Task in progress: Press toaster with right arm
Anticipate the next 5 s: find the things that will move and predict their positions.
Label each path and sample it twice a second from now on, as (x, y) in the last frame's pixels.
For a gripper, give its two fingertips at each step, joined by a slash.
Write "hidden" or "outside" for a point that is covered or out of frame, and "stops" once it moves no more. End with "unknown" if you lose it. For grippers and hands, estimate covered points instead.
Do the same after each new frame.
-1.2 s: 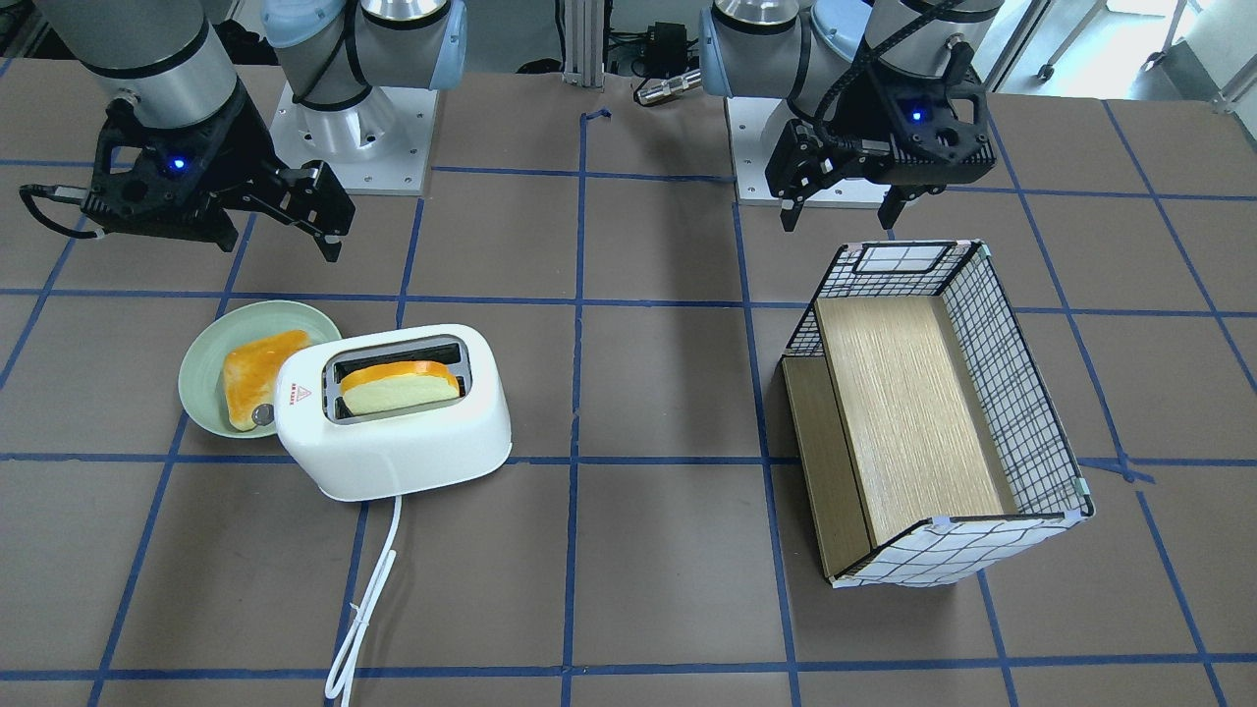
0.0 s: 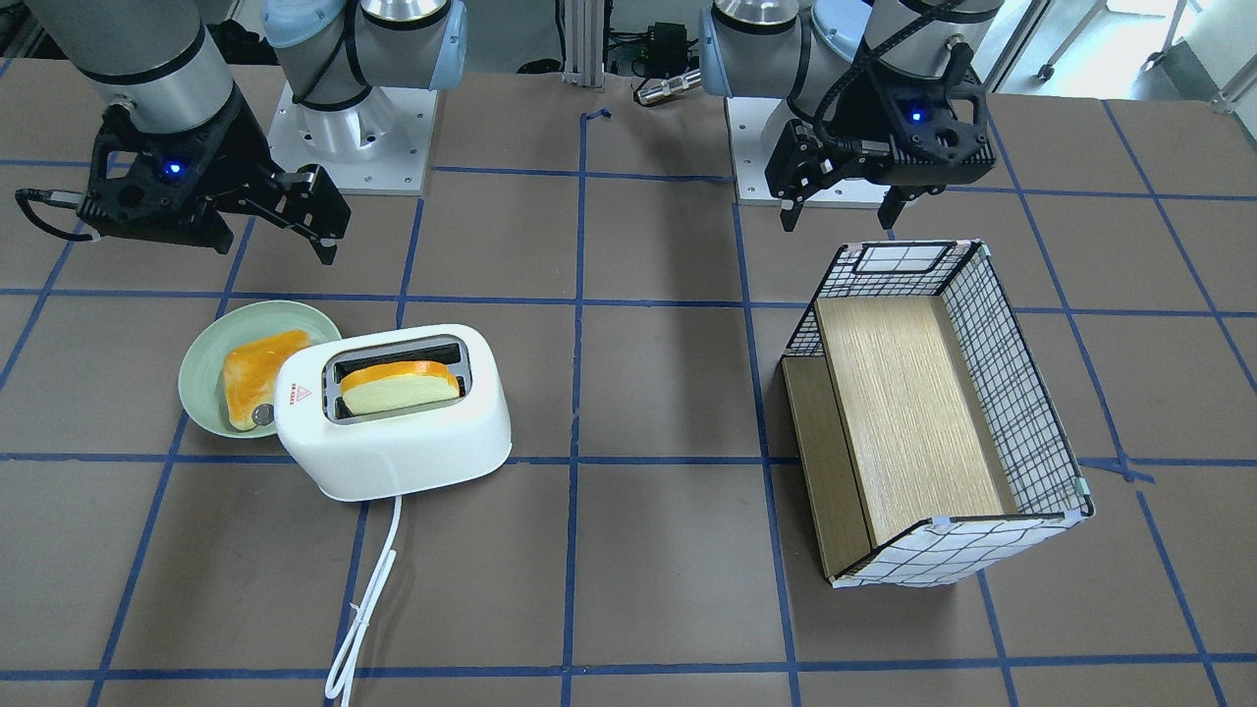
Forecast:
robot's right gripper: (328, 257)/(233, 247) (329, 257)/(234, 247) (324, 259)/(229, 249) (264, 282)/(209, 276) (217, 310)/(217, 310) (223, 355)/(222, 355) (249, 394)/(248, 394) (263, 401)/(263, 401) (269, 402)/(268, 402) (273, 407)/(272, 407) (274, 411)/(274, 411)

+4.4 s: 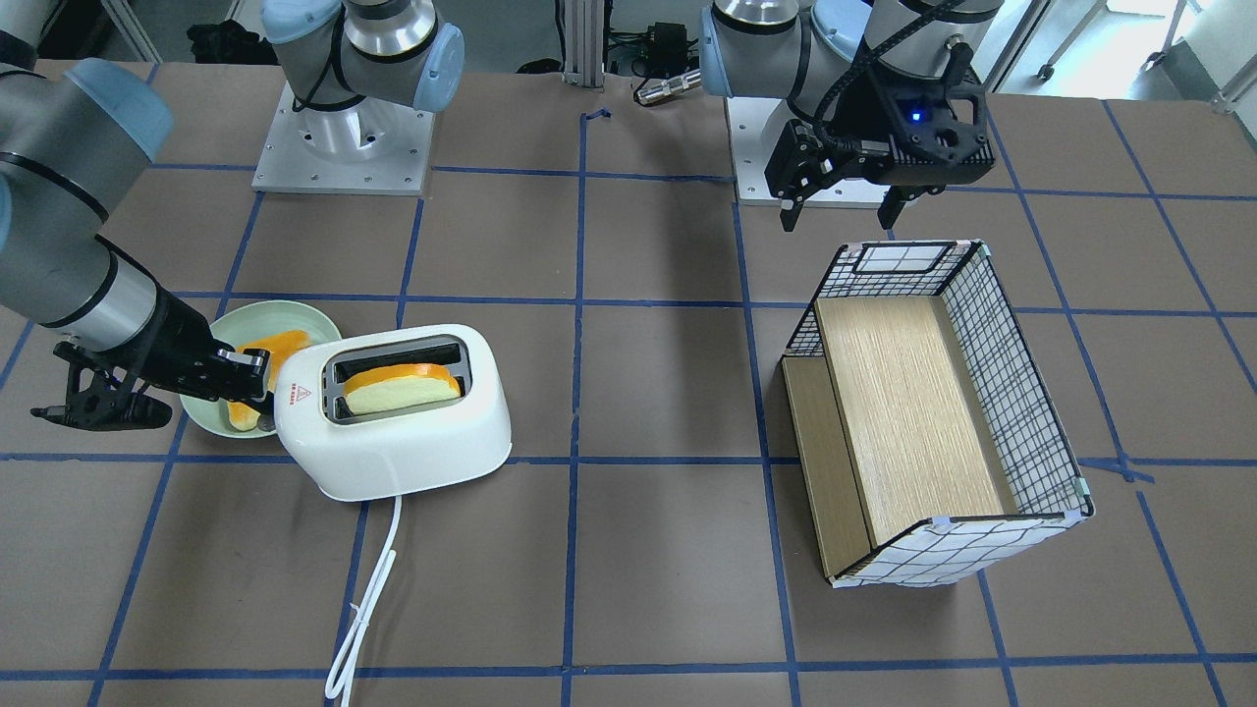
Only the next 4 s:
robot's right gripper: (272, 405)/(272, 405) (274, 410)/(274, 410) (276, 413)/(276, 413) (277, 416)/(276, 416) (268, 413)/(255, 414) (245, 375)/(177, 372) (224, 325)/(137, 316) (295, 294)/(203, 283) (333, 269)/(238, 259)

